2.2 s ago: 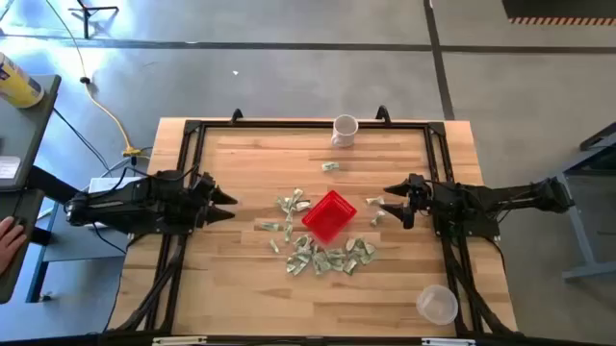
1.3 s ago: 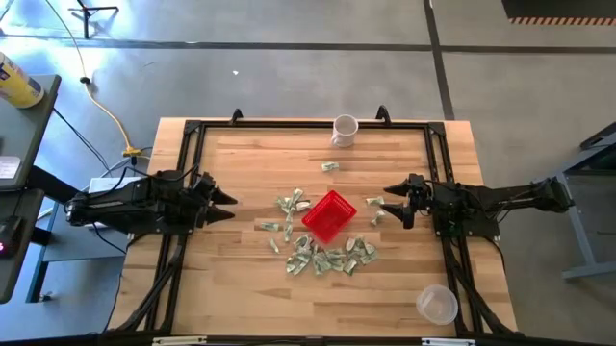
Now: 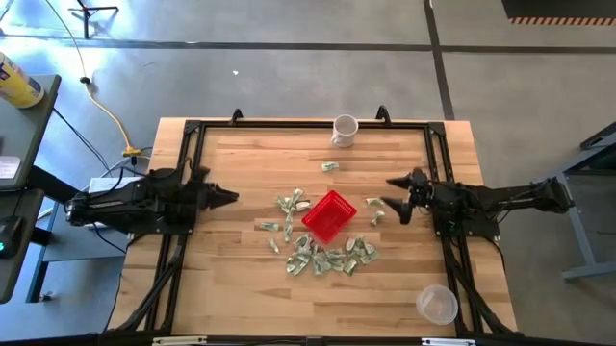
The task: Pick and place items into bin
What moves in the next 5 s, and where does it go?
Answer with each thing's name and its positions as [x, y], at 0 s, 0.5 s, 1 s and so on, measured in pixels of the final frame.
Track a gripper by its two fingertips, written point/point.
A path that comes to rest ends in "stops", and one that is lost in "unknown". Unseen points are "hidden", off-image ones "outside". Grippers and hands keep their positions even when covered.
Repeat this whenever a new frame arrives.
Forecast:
crumpled dollar bill: [374, 201] [374, 201] [374, 201] hidden hidden [374, 201] [373, 201] hidden hidden hidden [321, 221]
robot's left gripper: [239, 196]/[238, 199] [239, 188]/[238, 186] [237, 184]/[239, 184] [235, 188]/[240, 190] [234, 192]/[239, 194] [235, 197]/[239, 199] [233, 198]/[239, 201] [233, 198]/[239, 201] [233, 195]/[239, 197] [232, 193]/[239, 195] [245, 211]/[233, 227]
robot's right gripper: [380, 196]/[386, 180] [408, 148]/[404, 148] [374, 159]/[385, 152] [383, 199]/[392, 180] [381, 215]/[380, 196] [373, 206]/[375, 189] [372, 205]/[372, 194] [380, 202]/[380, 198] [326, 191]/[326, 191] [337, 216]/[339, 204] [360, 199]/[364, 184]

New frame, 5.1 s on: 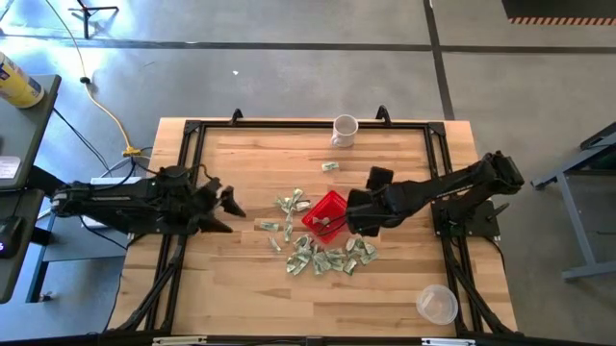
folded dollar bill: [269, 227] [269, 227] [269, 227] [269, 227] [270, 227] hidden hidden [325, 226] stops
robot's left gripper: [246, 218]/[232, 232] [254, 213]/[251, 218] [257, 221]/[254, 239] [267, 220]/[263, 240] [270, 217]/[269, 231] [299, 202]/[299, 205] [327, 214]/[326, 220] [294, 187]/[295, 204] [256, 196]/[260, 207] [253, 201]/[257, 213] [251, 201]/[255, 213]
robot's right gripper: [363, 205]/[367, 190] [367, 212]/[373, 198] [389, 217]/[394, 203] [399, 216]/[406, 203] [398, 212]/[403, 199] [408, 202]/[416, 192] [406, 204]/[414, 194] [383, 218]/[387, 207] [375, 216]/[382, 207] [383, 217]/[389, 209] [372, 221]/[379, 209]

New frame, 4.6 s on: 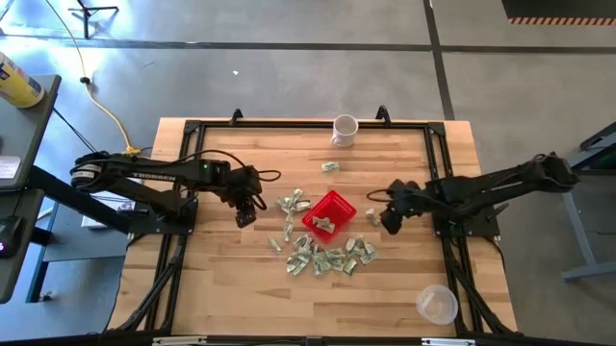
crumpled dollar bill: [372, 216] [372, 216] hidden [338, 197] [330, 214] [324, 227] stops
crumpled dollar bill: [283, 204] [283, 204] [283, 204] [283, 204] [284, 204] [284, 204] hidden hidden hidden hidden [323, 224]
robot's left gripper: [252, 202]/[256, 214] [251, 200]/[255, 212] [251, 200]/[255, 212] [254, 201]/[257, 214] [274, 196]/[276, 209] [283, 201]/[279, 214] [272, 199]/[271, 201] [321, 222]/[321, 224] [311, 197]/[310, 215] [292, 195]/[291, 210] [267, 207]/[267, 219]
robot's right gripper: [379, 214]/[385, 206] [370, 220]/[377, 208] [371, 218]/[375, 213] [340, 196]/[341, 195] [334, 221]/[337, 212] [365, 225]/[371, 203] [372, 231]/[378, 213] [383, 226]/[390, 210] [374, 254]/[372, 236] [362, 254]/[371, 241] [372, 249]/[372, 249]

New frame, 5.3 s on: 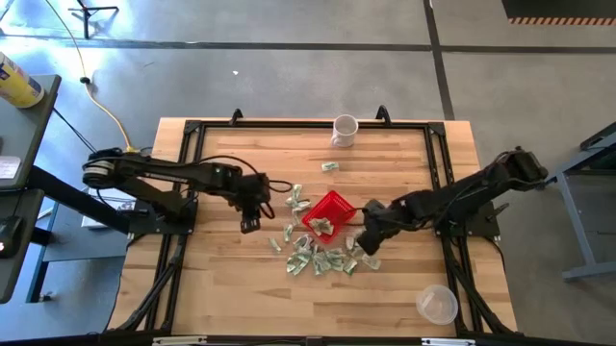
crumpled dollar bill: [361, 250] hidden hidden hidden hidden [325, 224] stops
folded dollar bill: [372, 261] hidden hidden [383, 254] [383, 254] [383, 254] [383, 254] [383, 254] [383, 254] hidden hidden
rolled dollar bill: [274, 246] [274, 246] [274, 246] [274, 246] [274, 246] hidden [294, 229] hidden [339, 220] stops
robot's left gripper: [258, 208]/[260, 218] [255, 211]/[257, 221] [253, 211]/[255, 221] [256, 210]/[258, 220] [265, 216]/[266, 226] [276, 239]/[271, 249] [271, 233]/[271, 234] [334, 212]/[333, 215] [331, 201]/[332, 216] [283, 201]/[284, 212] [264, 204]/[266, 211]
robot's right gripper: [369, 237]/[369, 237] [369, 250]/[380, 236] [378, 247]/[381, 244] [343, 214]/[343, 214] [340, 221]/[345, 205] [366, 236]/[370, 212] [373, 241]/[378, 221] [384, 231]/[391, 217] [381, 256]/[391, 241] [377, 256]/[388, 245] [367, 232]/[368, 231]

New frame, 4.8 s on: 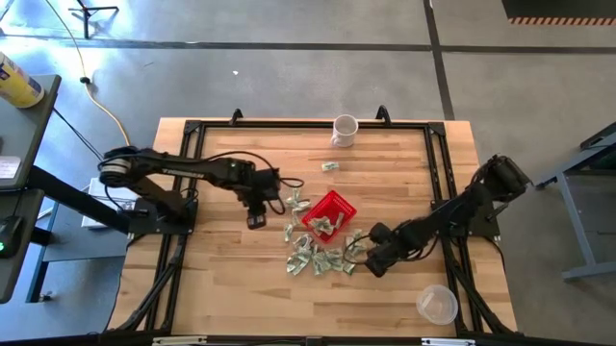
crumpled dollar bill: [296, 192] [296, 192] [296, 192] hidden [326, 169] hidden hidden [331, 224] stops
robot's left gripper: [261, 207]/[263, 215] [282, 197]/[286, 207] [292, 182]/[299, 195] [295, 184]/[300, 191] [333, 187]/[334, 189] [325, 207]/[328, 219] [266, 186]/[273, 201] [254, 202]/[263, 211] [255, 201]/[262, 211] [255, 197]/[263, 208] [257, 196]/[264, 207]
robot's right gripper: [383, 253]/[384, 252] [343, 216]/[346, 213] [352, 202]/[364, 189] [368, 201]/[381, 188] [396, 195]/[406, 185] [386, 189]/[396, 177] [360, 181]/[363, 169] [332, 170]/[332, 159] [334, 166]/[334, 165] [334, 160]/[334, 160] [339, 181]/[343, 172]

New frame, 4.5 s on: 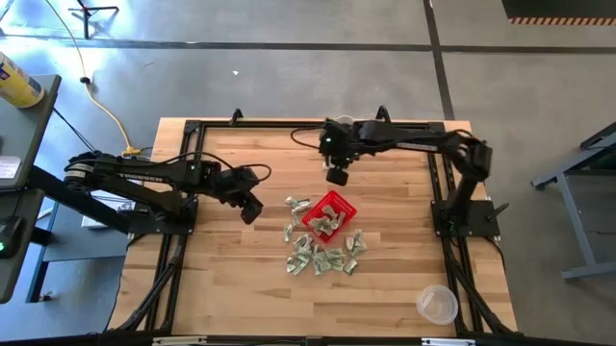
folded dollar bill: [329, 166] [329, 166] [328, 165] [327, 164] [318, 165] hidden [338, 217] stops
crumpled dollar bill: [292, 202] [292, 202] [292, 202] [292, 202] [292, 202] [292, 202] hidden hidden hidden hidden [326, 220]
robot's left gripper: [255, 197]/[263, 208] [257, 196]/[264, 207] [257, 195]/[264, 206] [257, 195]/[264, 206] [257, 195]/[264, 206] [276, 202]/[279, 215] [295, 196]/[291, 210] [294, 200]/[293, 203] [331, 208]/[331, 210] [321, 210]/[319, 225] [285, 220]/[285, 231]
robot's right gripper: [334, 160]/[334, 160] [339, 181]/[343, 172] [333, 170]/[340, 161] [331, 170]/[336, 163] [323, 171]/[324, 170] [337, 214]/[337, 212] [351, 212]/[357, 197] [371, 210]/[379, 194] [381, 214]/[389, 201] [370, 252]/[369, 236] [363, 242]/[360, 226]

